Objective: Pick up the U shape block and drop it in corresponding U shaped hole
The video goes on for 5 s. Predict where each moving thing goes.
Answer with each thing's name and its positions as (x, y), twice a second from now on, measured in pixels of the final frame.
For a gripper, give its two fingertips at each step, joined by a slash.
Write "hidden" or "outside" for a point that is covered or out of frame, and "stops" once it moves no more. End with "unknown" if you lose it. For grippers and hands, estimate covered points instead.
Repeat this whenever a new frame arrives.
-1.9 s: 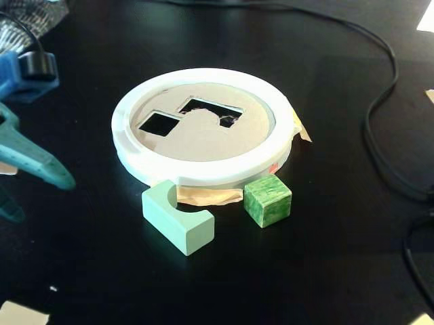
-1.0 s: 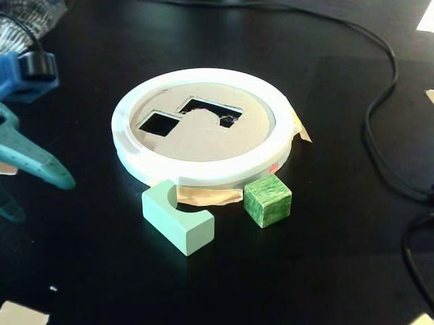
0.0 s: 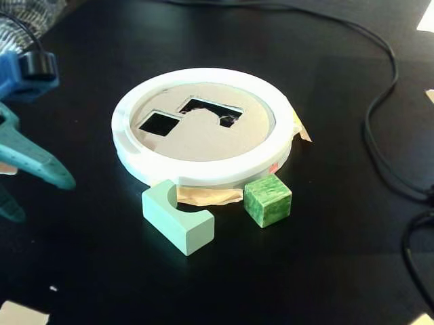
light green U-shaped block: (177, 218) (177, 218) (177, 218) (177, 218) (177, 218) (177, 218) (177, 218) (157, 230) (152, 210) (132, 160) (115, 102)
gripper: (38, 229)/outside (38, 229)/outside (104, 157)/(69, 198) (131, 117)/(75, 174) (143, 182)/(70, 223) (136, 204)/(72, 226) (133, 217)/(78, 233) (128, 225)/(128, 225) (131, 222)/(131, 222) (104, 163)/(104, 163) (88, 120)/(88, 120)

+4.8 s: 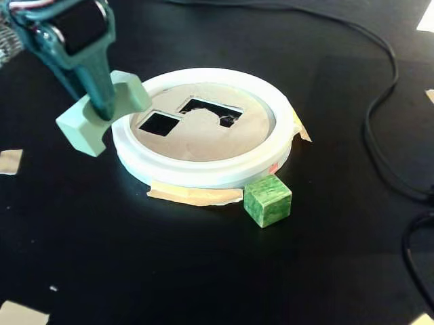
light green U-shaped block: (102, 112) (134, 89) (166, 65) (188, 59) (198, 78) (205, 93) (209, 106) stops
gripper: (87, 128)/(87, 128) (93, 102)/(93, 102) (170, 69)/(170, 69) (191, 72)/(191, 72) (188, 98)/(188, 98) (187, 106)/(189, 97) (195, 116)/(196, 105) (199, 83)/(197, 63) (191, 59)/(190, 36) (186, 52)/(182, 19) (219, 16)/outside

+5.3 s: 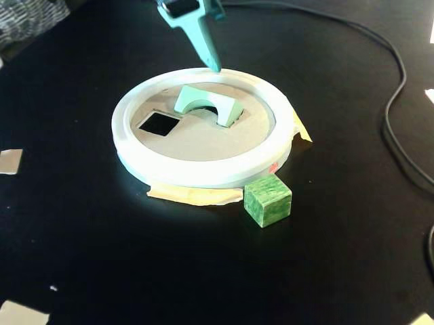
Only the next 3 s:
gripper: (211, 41)/(205, 1) (203, 69)/(198, 31) (206, 84)/(199, 47) (214, 93)/(201, 58) (209, 57)/(197, 21) (243, 76)/(194, 65) (163, 137)/(78, 130)

